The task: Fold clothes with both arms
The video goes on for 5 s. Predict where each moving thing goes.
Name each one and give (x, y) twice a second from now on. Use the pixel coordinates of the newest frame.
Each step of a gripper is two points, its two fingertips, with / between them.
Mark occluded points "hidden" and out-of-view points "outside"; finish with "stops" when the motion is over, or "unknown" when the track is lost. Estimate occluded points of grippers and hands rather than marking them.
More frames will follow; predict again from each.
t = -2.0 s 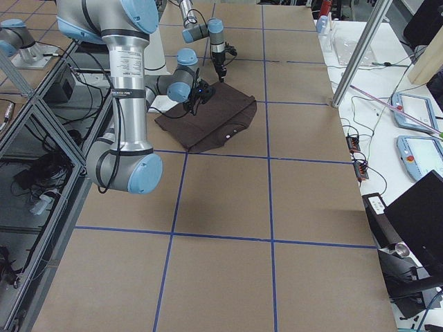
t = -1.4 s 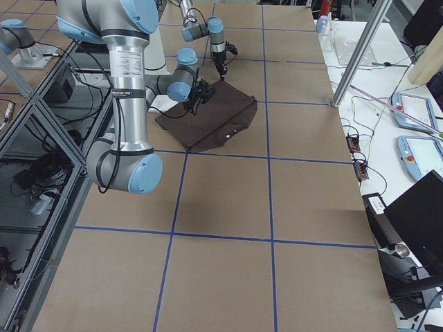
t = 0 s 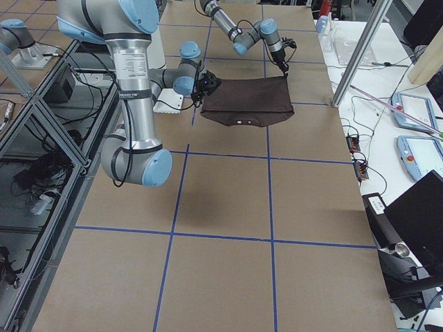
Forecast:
robot's left gripper: (286, 76)/(286, 77) (288, 77)/(291, 79) (283, 75)/(287, 76) (277, 76)/(280, 78) (272, 74)/(275, 75) (272, 73)/(274, 74) (271, 73)/(274, 74) (272, 73)/(274, 74) (271, 71)/(274, 72) (267, 68)/(270, 69) (267, 68)/(270, 69)
robot's right gripper: (213, 91)/(201, 103) (219, 87)/(208, 99) (227, 80)/(217, 93) (231, 85)/(221, 97) (220, 93)/(214, 105) (210, 101)/(208, 111) (208, 106)/(207, 114) (205, 114)/(205, 122) (208, 108)/(209, 116) (212, 101)/(212, 109) (210, 104)/(211, 111)

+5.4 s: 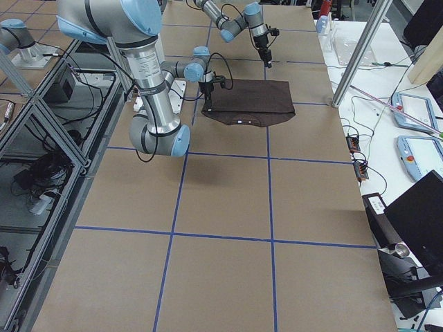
robot's right gripper: (210, 107)/(210, 114) (206, 116)/(208, 123) (209, 114)/(212, 121) (217, 106)/(217, 113) (217, 102)/(211, 110) (216, 105)/(209, 112) (215, 107)/(208, 113) (213, 108)/(207, 114) (212, 109)/(206, 115) (210, 111)/(206, 115) (207, 113)/(207, 113)

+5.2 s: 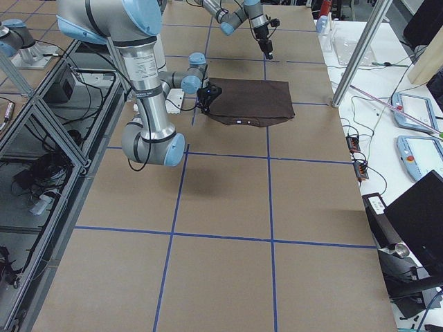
robot's left gripper: (268, 59)/(271, 60) (267, 58)/(270, 59) (259, 56)/(263, 56) (231, 68)/(235, 68) (212, 76)/(216, 78) (208, 78)/(212, 80) (207, 79)/(209, 81) (207, 79)/(207, 79) (199, 67)/(200, 67) (207, 59)/(207, 59) (229, 60)/(229, 60)
robot's right gripper: (207, 112)/(207, 113) (207, 109)/(207, 109) (207, 108)/(206, 108) (206, 108)/(206, 108) (206, 108)/(206, 108) (206, 108)/(206, 108) (206, 107)/(205, 108) (206, 108)/(205, 108) (201, 103)/(201, 103) (217, 92)/(216, 92) (240, 92)/(240, 92)

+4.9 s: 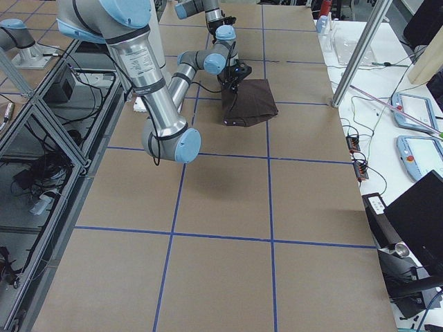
robot's left gripper: (223, 59)/(224, 59) (248, 65)/(248, 65) (275, 67)/(278, 68) (278, 57)/(282, 58) (273, 34)/(274, 36) (273, 8)/(271, 12) outside outside outside/(250, 2) outside/(247, 2) outside
robot's right gripper: (235, 91)/(235, 92) (257, 96)/(256, 96) (285, 101)/(280, 107) (293, 104)/(284, 116) (294, 142)/(293, 158) (292, 180)/(297, 199) (284, 193)/(289, 215) (276, 193)/(281, 214) (265, 201)/(268, 223) (259, 202)/(261, 224) (258, 201)/(260, 223)

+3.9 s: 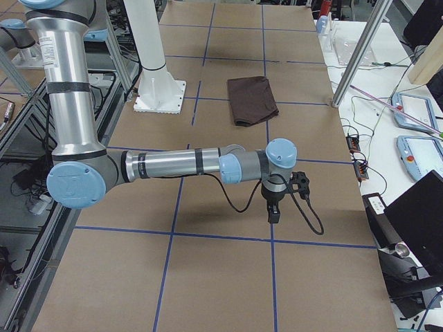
robot's left gripper: outside/(251, 1) outside/(247, 3) outside outside outside outside outside outside outside outside outside
robot's right gripper: (267, 198)/(271, 221) (259, 203)/(261, 225) (258, 201)/(260, 223) (256, 202)/(258, 224) (256, 201)/(258, 223) (256, 199)/(258, 221) (255, 197)/(257, 219) (253, 198)/(255, 220) (251, 197)/(253, 219) (250, 195)/(253, 217) (249, 192)/(252, 214)

